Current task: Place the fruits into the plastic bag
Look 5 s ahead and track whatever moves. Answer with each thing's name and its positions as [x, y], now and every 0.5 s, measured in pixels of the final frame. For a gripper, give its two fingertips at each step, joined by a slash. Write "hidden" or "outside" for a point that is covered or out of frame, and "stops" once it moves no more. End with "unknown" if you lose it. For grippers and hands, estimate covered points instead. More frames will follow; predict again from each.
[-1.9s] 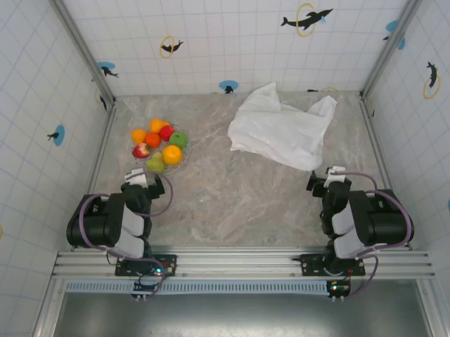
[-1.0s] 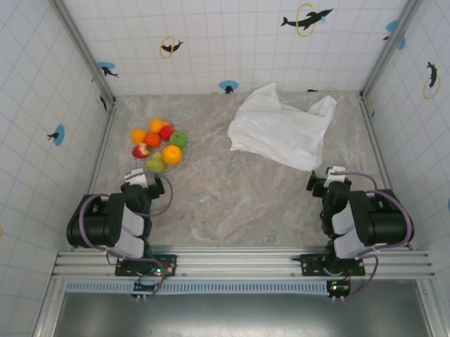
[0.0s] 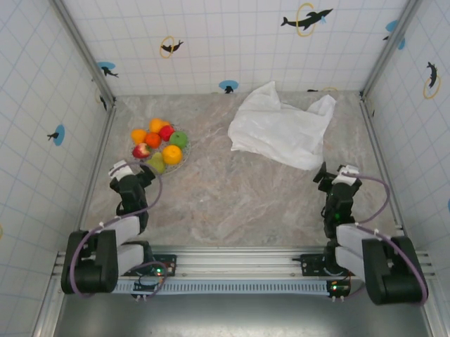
white plastic bag: [281, 130] [277, 128] [277, 130] [275, 140] [267, 152] [273, 155] [279, 157] [286, 159] [295, 160] [304, 161] [307, 159]
robot's left gripper: [120, 173]/[141, 161] [143, 161]/[159, 149] [161, 160]/[179, 150] [171, 159]/[189, 150] [189, 158]/[208, 152] [202, 151]/[220, 145] [228, 149]/[232, 148] [261, 193]/[267, 195] [245, 190]/[256, 199] [220, 179]/[237, 185] [214, 177]/[232, 182]
robot's right gripper: [325, 163]/[350, 171] [307, 140]/[329, 148] [298, 142]/[303, 143] [285, 154]/[285, 154] [298, 141]/[308, 137] [294, 148]/[318, 146] [300, 162]/[319, 170] [303, 133]/[323, 139] [278, 145]/[301, 141] [272, 152]/[293, 142] [285, 145]/[288, 143]

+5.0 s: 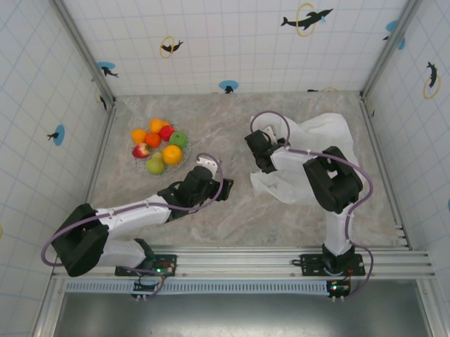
white plastic bag: [307, 159] [309, 160] [297, 164] [296, 163] [294, 163] [292, 157] [292, 150] [294, 152] [293, 153] [290, 155] [283, 150]
robot's left gripper: [214, 177]/[232, 182] [208, 169]/[228, 173] [218, 160]/[241, 166] [224, 154]/[241, 158] [228, 151]/[248, 156] [238, 150]/[238, 150] [242, 150]/[242, 150] [244, 152]/[244, 152] [244, 152]/[244, 152] [237, 152]/[237, 152] [230, 149]/[232, 150]
robot's right gripper: [285, 146]/[289, 143] [294, 142]/[294, 142] [279, 154]/[279, 154] [278, 151]/[278, 151] [277, 150]/[277, 150] [278, 148]/[278, 148] [267, 151]/[284, 140] [274, 157]/[295, 143] [272, 156]/[292, 141] [282, 146]/[286, 143] [285, 142]/[285, 142]

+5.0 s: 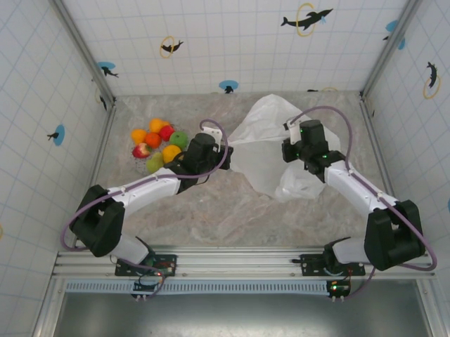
white plastic bag: [283, 150] [281, 161] [276, 158] [272, 156] [267, 154] [269, 156] [269, 158] stops
robot's left gripper: [230, 149]/[232, 150] [221, 152]/[240, 158] [202, 149]/[222, 152] [195, 152]/[216, 154] [144, 162]/[166, 151] [143, 172]/[163, 162] [145, 175]/[163, 166] [146, 172]/[165, 164] [148, 172]/[164, 165] [149, 171]/[162, 165] [146, 170]/[159, 163]
robot's right gripper: [285, 142]/[285, 142] [278, 150]/[278, 150] [274, 150]/[274, 150] [271, 149]/[271, 149] [271, 141]/[271, 141] [272, 145]/[272, 145] [272, 147]/[272, 147] stops

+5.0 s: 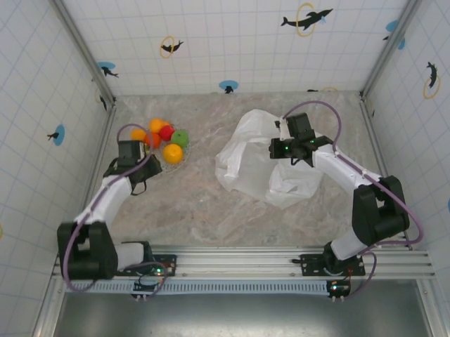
white plastic bag: [269, 160] [270, 163] [270, 162] [265, 164] [259, 167] [257, 167] [256, 168] [252, 168] [251, 168] [254, 167] [258, 167]
green pear: [148, 161] [214, 166] [238, 177] [237, 174] [231, 168] [231, 178] [231, 183] [236, 175] [241, 168] [244, 169] [251, 170]
robot's left gripper: [146, 170]/[159, 163] [210, 168]/[221, 169] [239, 183]/[250, 187] [240, 176]/[252, 178] [223, 166]/[236, 167] [224, 179]/[236, 184] [227, 178]/[239, 184] [226, 173]/[238, 179] [234, 168]/[247, 175] [234, 163]/[250, 171] [231, 173]/[243, 180]
robot's right gripper: [270, 149]/[270, 149] [267, 151]/[267, 151] [263, 147]/[263, 147] [259, 157]/[259, 157] [255, 158]/[255, 158] [253, 156]/[253, 156] [250, 157]/[250, 157] [249, 156]/[249, 156] [249, 154]/[249, 154] [251, 153]/[251, 153] [257, 159]/[257, 159]

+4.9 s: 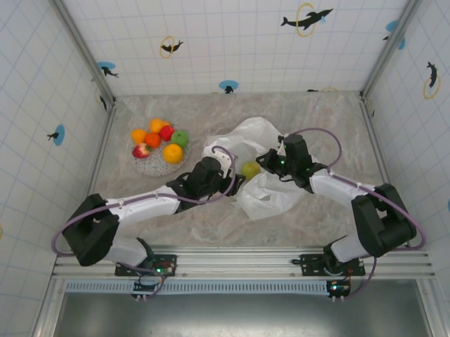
large orange: [172, 154] [172, 154] [172, 154] [172, 154] hidden hidden [178, 159] [213, 179] [231, 182] [230, 168] [229, 159]
robot's left gripper: [231, 171]/[244, 178] [223, 179]/[235, 185] [177, 154]/[197, 152] [158, 161]/[181, 154] [163, 158]/[183, 152] [165, 156]/[182, 151] [176, 159]/[193, 156] [218, 180]/[231, 189] [228, 185]/[241, 192] [220, 169]/[237, 173] [221, 159]/[239, 161]

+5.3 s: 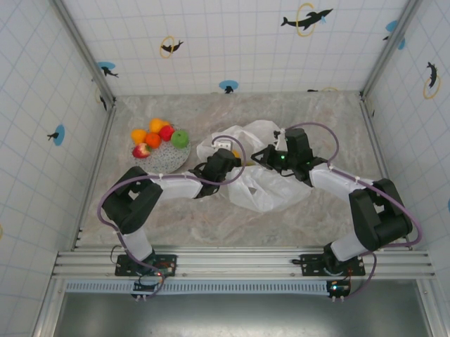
green pear: [248, 169] [249, 169] [249, 169] [250, 169] [251, 169] [252, 169] [257, 170] [263, 171] hidden hidden [263, 177]
large orange: [231, 157] [231, 158] [231, 159] [235, 160] [234, 161] [234, 161] [238, 160] [245, 159] stops
robot's left gripper: [222, 159]/[240, 161] [222, 157]/[241, 158] [223, 157]/[243, 159] [218, 170]/[235, 173] [207, 184]/[224, 184] [215, 185]/[223, 184] [229, 180]/[229, 180] [235, 175]/[235, 175] [231, 170]/[231, 170] [217, 174]/[230, 178] [193, 157]/[212, 162]
robot's right gripper: [252, 156]/[252, 156] [253, 159]/[253, 159] [254, 158]/[254, 158] [256, 159]/[256, 159] [256, 159]/[256, 159] [256, 159]/[256, 159] [263, 157]/[263, 157] [271, 148]/[271, 148] [271, 148]/[271, 148] [267, 150]/[267, 150] [262, 149]/[262, 149]

